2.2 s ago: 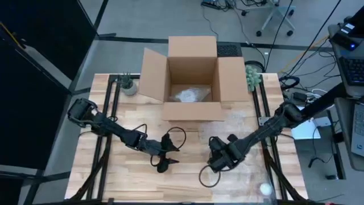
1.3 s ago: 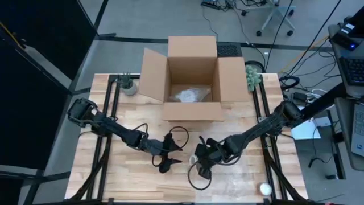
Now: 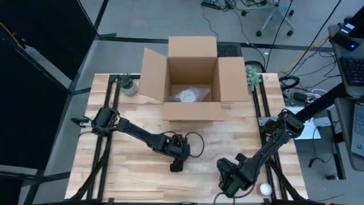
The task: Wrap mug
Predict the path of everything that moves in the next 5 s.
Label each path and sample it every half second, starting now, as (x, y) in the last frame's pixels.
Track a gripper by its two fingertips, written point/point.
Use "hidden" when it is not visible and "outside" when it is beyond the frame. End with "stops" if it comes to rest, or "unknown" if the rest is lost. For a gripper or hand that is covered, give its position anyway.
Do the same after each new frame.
clear bubble wrap sheet: (227, 163) (215, 163) (215, 162) (212, 163) (209, 162) (206, 160) (200, 158) (196, 159) stops
left gripper: (189, 155)/(189, 157) (177, 156)/(177, 158) (184, 152)/(184, 154) (181, 154)/(181, 156) (178, 154)/(178, 156) (174, 151)/(174, 152) (164, 147)/(163, 149) (158, 154)/(157, 156) (153, 158)/(152, 159) (147, 156)/(147, 157) (147, 156)/(146, 157)
right gripper: (225, 176)/(227, 178) (214, 166)/(216, 168) (212, 168)/(214, 170) (220, 173)/(222, 175) (219, 168)/(221, 170) (217, 163)/(218, 165) (214, 168)/(216, 170) (208, 161)/(209, 164) (200, 156)/(201, 159) (191, 154)/(191, 156) (187, 152)/(188, 155)

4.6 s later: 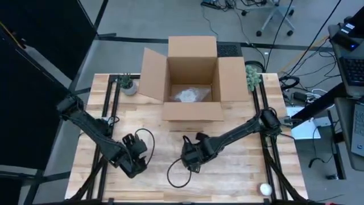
right gripper: (189, 153)/(189, 156) (187, 152)/(187, 154) (185, 150)/(186, 153) (195, 156)/(196, 159) (193, 155)/(194, 157) (188, 151)/(189, 154) (187, 151)/(188, 154) (187, 152)/(188, 154) (187, 152)/(187, 155) (186, 153)/(187, 156) (186, 154)/(187, 159)

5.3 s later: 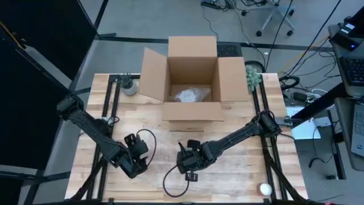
clear bubble wrap sheet: (195, 160) (195, 160) (195, 160) (195, 160) (195, 160) (196, 160) (197, 160) (197, 160) (196, 160) (190, 160) (184, 160)
left gripper: (148, 156)/(148, 157) (148, 156)/(148, 157) (150, 157)/(149, 158) (150, 158)/(150, 159) (151, 159)/(151, 160) (152, 159)/(151, 161) (152, 159)/(152, 161) (153, 159)/(152, 160) (153, 159)/(153, 160) (155, 159)/(155, 160) (157, 159)/(157, 160)
right gripper: (185, 151)/(187, 161) (193, 153)/(195, 164) (219, 158)/(222, 169) (240, 160)/(245, 171) (246, 161)/(250, 171) (245, 161)/(250, 171) (247, 162)/(250, 171) (241, 165)/(244, 169) (232, 162)/(233, 163) (209, 156)/(210, 157) (186, 150)/(187, 151)

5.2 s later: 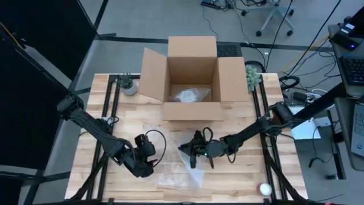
clear bubble wrap sheet: (182, 160) (178, 161) (173, 162) (170, 162) stops
left gripper: (158, 159)/(158, 160) (163, 158)/(162, 159) (167, 157)/(167, 158) (171, 156)/(171, 157) (170, 156)/(170, 157) (170, 156)/(170, 157) (168, 157)/(168, 158) (160, 150)/(161, 156) (156, 139)/(158, 152) stops
right gripper: (177, 147)/(178, 149) (174, 149)/(174, 153) (171, 150)/(171, 157) (170, 151)/(169, 160) (175, 153)/(175, 162) (181, 155)/(181, 164) (182, 157)/(182, 166) (170, 160)/(169, 169) (171, 163)/(172, 171) (179, 160)/(180, 169) (179, 158)/(180, 167)

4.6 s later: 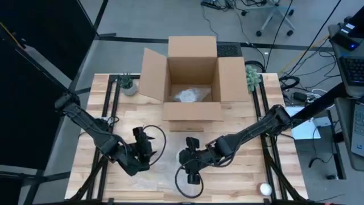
left gripper: (155, 138)/(157, 151) (155, 137)/(157, 150) (155, 138)/(157, 151) (160, 143)/(162, 156) (167, 146)/(168, 158) (174, 147)/(173, 160) (180, 149)/(179, 161) (181, 149)/(179, 162) (180, 148)/(178, 161) (172, 149)/(172, 161) (171, 147)/(172, 159)
right gripper: (180, 159)/(180, 169) (179, 158)/(179, 167) (179, 155)/(179, 164) (179, 155)/(179, 163) (180, 155)/(180, 163) (182, 155)/(182, 162) stops

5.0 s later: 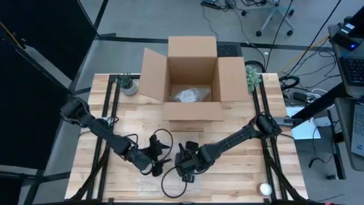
clear bubble wrap sheet: (171, 163) (171, 163) (171, 163) (174, 162) (177, 161) (180, 160) (182, 160) (183, 160) (183, 161) (185, 161) (186, 161)
left gripper: (171, 147)/(172, 159) (181, 145)/(182, 159) (182, 145)/(183, 159) (182, 145)/(183, 159) (183, 145)/(184, 158) (185, 145)/(186, 158) (188, 143)/(190, 156) (189, 139)/(192, 151) (190, 137)/(193, 150) (190, 137)/(193, 150) (184, 140)/(187, 153)
right gripper: (183, 155)/(184, 161) (183, 155)/(184, 161) (185, 155)/(186, 161) (186, 154)/(186, 161) (186, 154)/(186, 160) (188, 153)/(189, 159) (191, 152)/(192, 158) (191, 151)/(192, 158) (190, 151)/(191, 157) (191, 152)/(193, 158) (192, 152)/(194, 159)

